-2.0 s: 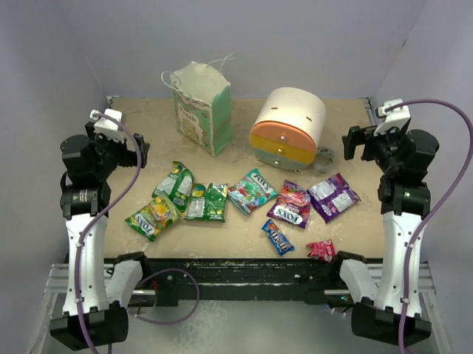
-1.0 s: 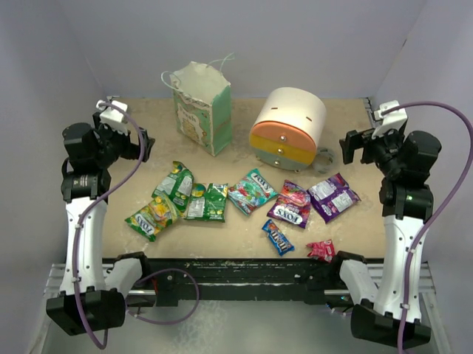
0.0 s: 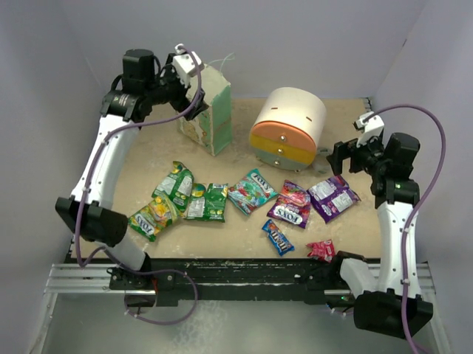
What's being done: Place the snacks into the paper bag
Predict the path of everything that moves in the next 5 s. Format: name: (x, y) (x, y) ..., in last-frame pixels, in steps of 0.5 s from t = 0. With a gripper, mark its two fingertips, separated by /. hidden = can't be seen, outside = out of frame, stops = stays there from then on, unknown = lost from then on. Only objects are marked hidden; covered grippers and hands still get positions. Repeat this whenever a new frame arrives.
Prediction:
green paper bag: (202, 108) (202, 108) (202, 108) (202, 109) (192, 120) (183, 126) (178, 125) (175, 123) stops
robot's left gripper: (191, 83)/(208, 106) (209, 84)/(221, 105) (207, 95)/(217, 116) (202, 103)/(207, 117) (195, 118)/(197, 122) (189, 132)/(189, 134) (192, 129)/(195, 133) (182, 109)/(195, 126) (196, 128)/(206, 155) (251, 181)/(246, 208) (283, 224)/(268, 245)
robot's right gripper: (328, 156)/(355, 145) (326, 162)/(352, 152) (326, 165)/(352, 154) (325, 166)/(352, 155) (324, 167)/(350, 156) (324, 166)/(349, 155) (322, 168)/(347, 156) (322, 177)/(344, 162) (322, 176)/(344, 162) (321, 173)/(344, 163) (324, 172)/(348, 162)

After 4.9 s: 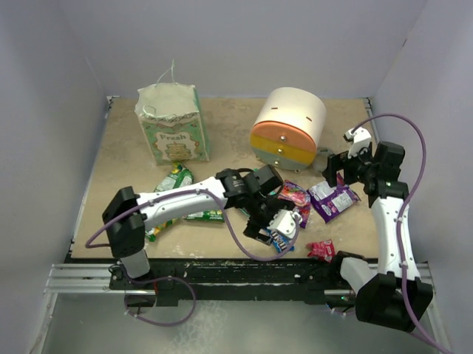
blue M&M's packet: (278, 237) (278, 237) (277, 238) (276, 237) (259, 194) (212, 125) (175, 80) (165, 82) (171, 94) hidden hidden
robot's left gripper: (281, 220)/(266, 243) (289, 230)/(274, 245) (281, 235)/(272, 244) (276, 236)/(270, 242) (267, 203)/(262, 211) (226, 122)/(226, 132) (178, 72)/(181, 81) (158, 77)/(161, 85) (169, 94)/(170, 101) (170, 103)/(171, 110) (170, 103)/(172, 113)

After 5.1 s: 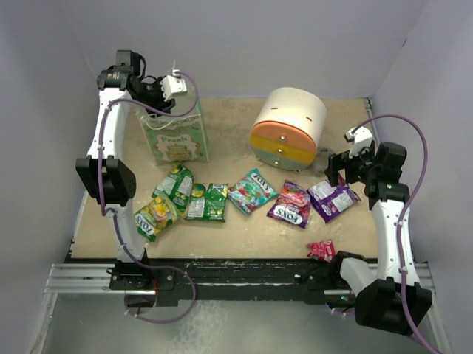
robot's left gripper: (169, 101)/(172, 113) (151, 64)/(162, 84) (133, 59)/(157, 84) (130, 94)/(158, 113) (131, 114)/(158, 132) (128, 117)/(155, 136) stops
robot's right gripper: (326, 171)/(351, 160) (326, 177)/(349, 165) (329, 195)/(348, 175) (326, 211)/(336, 187) (321, 225)/(324, 200) (313, 236)/(310, 217) (311, 242)/(307, 227) (311, 240)/(306, 229) (315, 244)/(310, 234) (315, 248)/(311, 239) (314, 249)/(311, 243)

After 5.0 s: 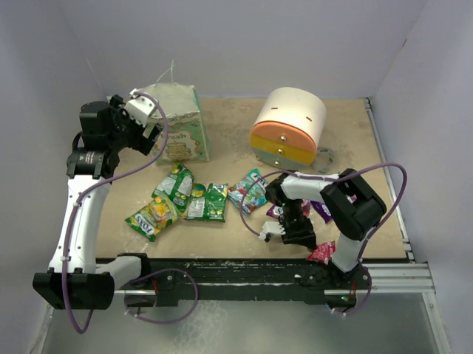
small red snack packet: (323, 252) (321, 253) (318, 254) (318, 254) (318, 254) (318, 254) (319, 254) (319, 251) (290, 233) (258, 201) (232, 179)
robot's left gripper: (129, 117)/(154, 134) (128, 117)/(154, 135) (124, 121)/(151, 139) (124, 125)/(151, 142) (126, 125)/(152, 142) (125, 125)/(152, 142) (125, 124)/(151, 142) (125, 124)/(151, 142) (126, 126)/(152, 144) (136, 131)/(161, 148) (154, 133)/(175, 154)
robot's right gripper: (314, 249)/(311, 243) (312, 246)/(311, 244) (296, 230)/(296, 230) (298, 242)/(294, 228) (299, 258)/(293, 241) (299, 253)/(297, 248) (300, 251)/(299, 247) (302, 250)/(301, 250) (276, 228)/(275, 228) (245, 190)/(245, 190) (222, 163)/(222, 163)

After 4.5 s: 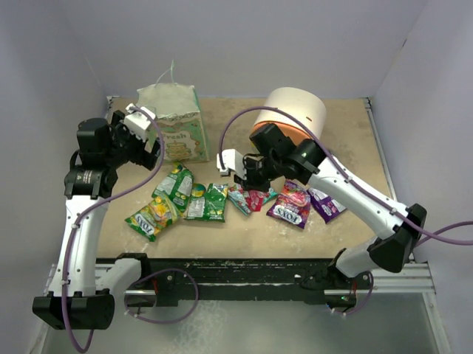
small red snack packet: (256, 199) (231, 178) (214, 166) (207, 162) (205, 154) (204, 144) (202, 140) (198, 139) (192, 134) (175, 110) (158, 86)
robot's left gripper: (137, 131)/(162, 148) (155, 133)/(176, 154) (173, 143)/(185, 168) (189, 151)/(193, 178) (192, 142)/(200, 167) (191, 127)/(205, 146) (196, 124)/(210, 138) (203, 126)/(209, 133) (193, 127)/(197, 131) (169, 111)/(174, 115) (151, 80)/(159, 87)
robot's right gripper: (244, 188)/(244, 188) (221, 163)/(222, 162) (208, 153)/(208, 152) (205, 153)/(205, 153) (205, 140)/(205, 139) (203, 126)/(203, 125) (202, 121)/(202, 121) (201, 122)/(202, 121) (198, 128)/(204, 118) (214, 129)/(224, 109) (254, 154)/(262, 136)

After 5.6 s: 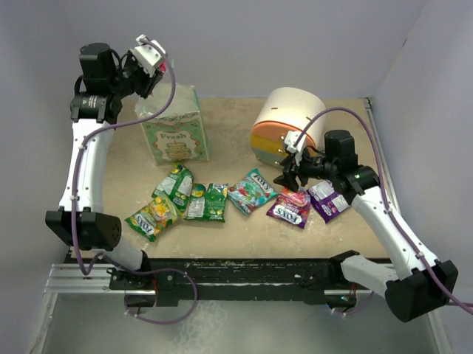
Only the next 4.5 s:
small red snack packet: (159, 72) (169, 79) (175, 97) (179, 105) hidden hidden hidden hidden hidden hidden
robot's left gripper: (155, 69)/(162, 76) (170, 75)/(175, 81) (177, 95)/(181, 100) (179, 101)/(183, 106) (177, 97)/(183, 103) (146, 67)/(165, 84) (140, 118)/(164, 137) (133, 142)/(159, 159) (132, 143)/(158, 160) (132, 148)/(158, 164)
robot's right gripper: (274, 180)/(280, 164) (278, 179)/(285, 163) (278, 179)/(285, 163) (278, 179)/(285, 163) (278, 178)/(286, 161) (279, 177)/(288, 160) (290, 174)/(301, 158) (324, 181)/(339, 171) (350, 179)/(366, 176) (345, 193)/(359, 191)

